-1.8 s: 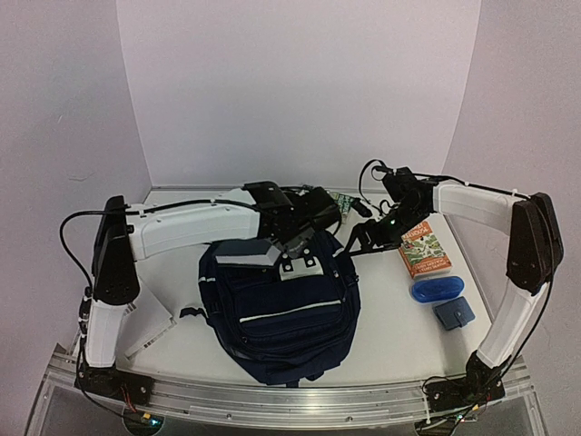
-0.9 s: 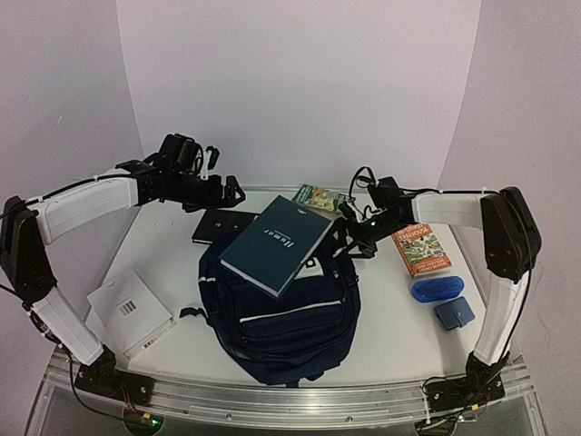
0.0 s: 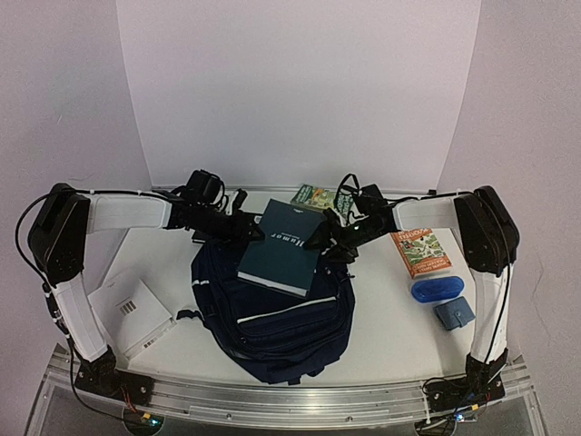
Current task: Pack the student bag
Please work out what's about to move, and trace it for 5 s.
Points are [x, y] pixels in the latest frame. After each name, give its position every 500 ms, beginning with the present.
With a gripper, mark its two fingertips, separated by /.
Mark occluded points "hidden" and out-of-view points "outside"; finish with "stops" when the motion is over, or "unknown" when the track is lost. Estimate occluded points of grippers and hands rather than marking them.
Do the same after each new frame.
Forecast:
navy blue backpack: [273, 303] [272, 304] [271, 304] [271, 304] [271, 304] [271, 304] [271, 297] [272, 274] [268, 265] [265, 255] [268, 248]
dark teal Humor book: [283, 247] [293, 247] [302, 233] [329, 228] [356, 223] [370, 239] [376, 235] [386, 215] [381, 244] [378, 271] [361, 285]
robot's left gripper: [251, 243]/[264, 238] [262, 251]/[273, 246] [267, 239]/[277, 235] [271, 247]/[287, 242] [266, 280]/[285, 294] [274, 321]/[287, 337] [284, 323]/[285, 325] [295, 271]/[296, 271] [290, 227]/[291, 227] [282, 215]/[283, 215] [278, 199]/[279, 198]
robot's right gripper: [305, 248]/[322, 260] [309, 244]/[319, 253] [313, 221]/[320, 228] [319, 231]/[323, 235] [369, 206]/[372, 211] [384, 226]/[386, 231] [391, 221]/[393, 227] [402, 201]/[403, 208] [398, 239]/[399, 246] [391, 254]/[392, 261] [375, 269]/[377, 276]

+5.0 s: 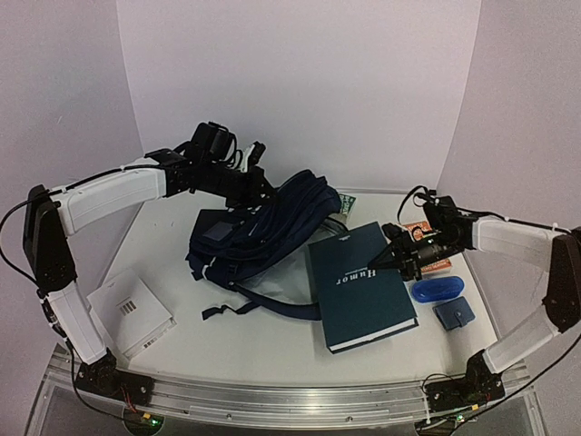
navy blue backpack: [268, 248] [281, 247] [283, 248] [282, 248] [278, 247] [285, 249] [287, 248] [283, 248] [275, 247] [270, 252] [258, 255]
dark teal Humor book: [361, 285] [320, 243] [290, 243] [266, 244] [252, 245] [262, 251] [268, 251] [259, 250] [249, 248] hidden hidden
robot's left gripper: [278, 199]/[279, 199] [284, 200]/[285, 199] [288, 198]/[289, 197] [293, 194]/[294, 193] [293, 197]/[294, 196] [289, 199]/[290, 198] [280, 193]/[281, 192] [279, 194]/[280, 193] [277, 194]/[277, 193] [271, 204]/[271, 203] [273, 226]/[275, 224]
robot's right gripper: [371, 267]/[373, 273] [332, 230]/[335, 237] [307, 232]/[308, 239] [289, 230]/[291, 236] [271, 233]/[272, 240] [275, 230]/[285, 257] [293, 234]/[305, 259] [287, 235]/[291, 243] [276, 235]/[282, 247] [324, 211]/[336, 234] [347, 224]/[366, 241]

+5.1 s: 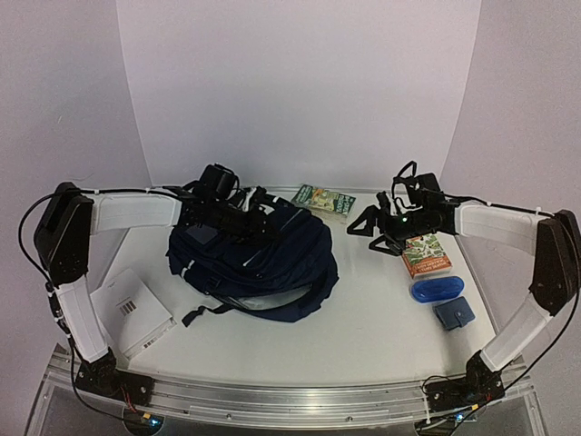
white book with brown stripes: [132, 312] [132, 312] [132, 312] [132, 312] [132, 312] [134, 309] [143, 295] [153, 279] [154, 272] [149, 279] [151, 283]
robot's left gripper: [275, 239]/[281, 236] [230, 242]/[261, 230] [148, 278]/[175, 250] [102, 319]/[116, 282] [90, 322]/[102, 287] [95, 327]/[109, 296] [124, 304]/[146, 278] [126, 288]/[150, 264] [123, 270]/[149, 248] [119, 268]/[146, 247] [118, 236]/[141, 217]
robot's right gripper: [349, 231]/[369, 246] [339, 213]/[359, 225] [277, 232]/[298, 234] [252, 254]/[273, 253] [251, 253]/[273, 252] [251, 253]/[272, 252] [232, 258]/[253, 256] [204, 286]/[225, 281] [205, 290]/[226, 284] [210, 296]/[229, 290] [221, 310]/[237, 303]

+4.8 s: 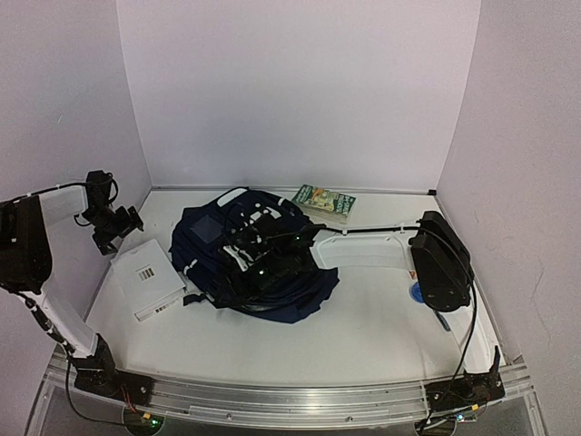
white book with brown stripes: [149, 279] [155, 290] [159, 296] [159, 296] [174, 311] [183, 320] [185, 322] [189, 325] [196, 329] [196, 327] [200, 313]
robot's left gripper: [117, 250]/[142, 230] [127, 254]/[148, 235] [144, 267]/[163, 247] [125, 260]/[146, 237] [142, 284]/[159, 264] [162, 294]/[178, 276] [148, 285]/[171, 266] [162, 294]/[176, 281] [164, 295]/[179, 282] [166, 293]/[181, 278] [159, 257]/[182, 236]
robot's right gripper: [217, 305]/[235, 298] [225, 315]/[240, 308] [242, 333]/[258, 325] [235, 337]/[253, 330] [235, 341]/[254, 333] [242, 350]/[261, 342] [225, 333]/[245, 331] [224, 336]/[243, 335] [238, 336]/[246, 336] [244, 330]/[244, 330] [247, 307]/[247, 307]

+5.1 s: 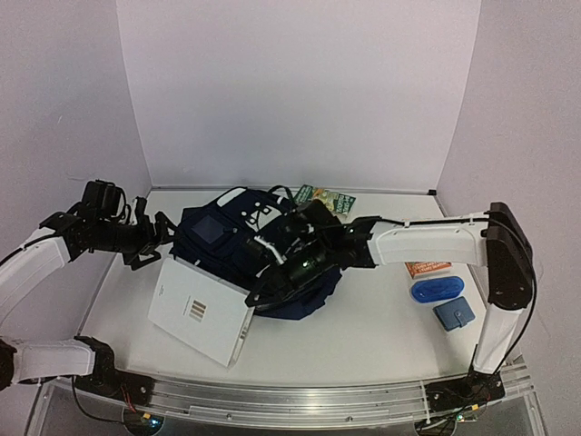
white book with brown stripes: [201, 311] [234, 270] [257, 267] [263, 292] [265, 288] [273, 243] [280, 199] [285, 176] [288, 167] [294, 160] [358, 181]
robot's left gripper: [161, 256]/[183, 235] [176, 230]/[197, 215] [197, 203]/[212, 199] [234, 240]/[240, 251] [255, 290]/[256, 303] [254, 287]/[255, 291] [250, 202]/[253, 200] [263, 164]/[262, 159] [265, 158]/[262, 153] [270, 170]/[266, 157] [276, 198]/[298, 199]
robot's right gripper: [249, 302]/[249, 302] [291, 249]/[291, 249] [310, 257]/[310, 257] [314, 279]/[314, 279] [315, 282]/[315, 282] [311, 261]/[312, 247] [338, 193]/[354, 195] [323, 190]/[327, 201] [317, 181]/[318, 190] [320, 177]/[321, 184] [378, 196]/[381, 205]

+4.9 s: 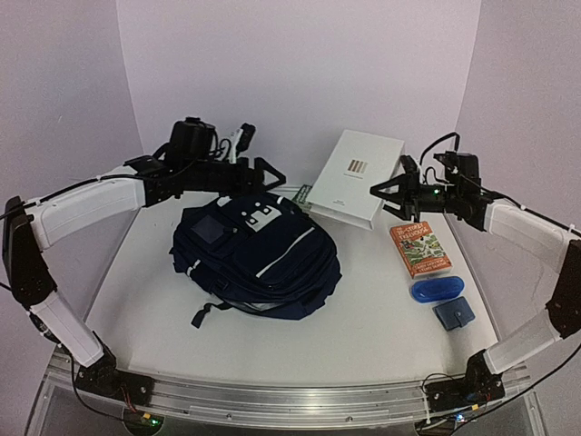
navy blue backpack: [257, 253] [257, 253] [257, 253] [257, 253] [258, 252] [260, 246] stops
white book with brown stripes: [356, 179] [373, 192] [386, 202] [387, 203] [380, 205] [354, 210] [328, 215] [313, 223] [300, 231] [306, 241] [312, 250]
robot's left gripper: [265, 187]/[285, 182] [308, 278]/[324, 292] [308, 276]/[322, 291] [302, 279]/[312, 291] [307, 273]/[308, 274] [284, 191]/[286, 191] [286, 190]/[288, 191] [288, 191]/[290, 191] [290, 192]/[292, 192] [285, 190]/[287, 191] [286, 191]/[287, 192]
robot's right gripper: [371, 192]/[374, 201] [388, 211]/[391, 221] [397, 212]/[400, 222] [398, 213]/[400, 223] [398, 212]/[401, 223] [395, 215]/[397, 226] [345, 224]/[348, 234] [314, 239]/[318, 250] [305, 233]/[309, 244] [335, 238]/[340, 248] [331, 258]/[336, 268]

